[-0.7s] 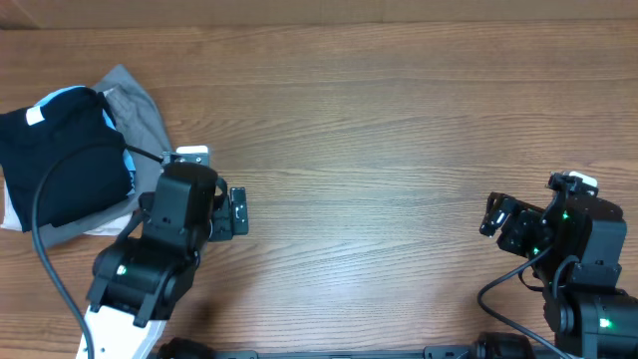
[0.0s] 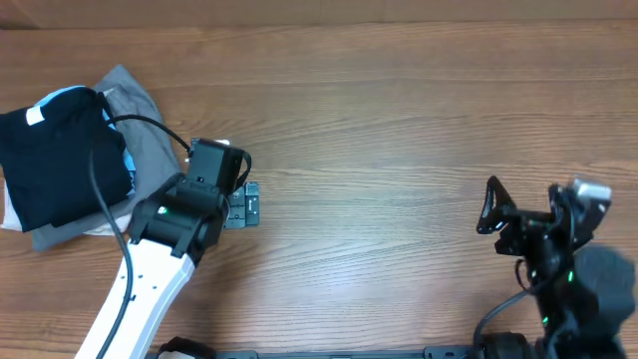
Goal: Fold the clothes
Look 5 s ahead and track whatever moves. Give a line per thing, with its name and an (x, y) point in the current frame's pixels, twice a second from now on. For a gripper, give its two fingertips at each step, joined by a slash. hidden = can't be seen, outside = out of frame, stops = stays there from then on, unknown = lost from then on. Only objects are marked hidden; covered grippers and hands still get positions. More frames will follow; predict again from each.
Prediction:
robot's left gripper: (188, 201)/(243, 199) (194, 205)/(247, 205) (196, 207)/(248, 207) (196, 207)/(248, 207) (195, 208)/(247, 209) (171, 192)/(226, 183) (174, 201)/(225, 198) (172, 212)/(224, 210) stops
robot's right gripper: (489, 179)/(548, 186) (465, 200)/(519, 198) (449, 207)/(499, 204) stops

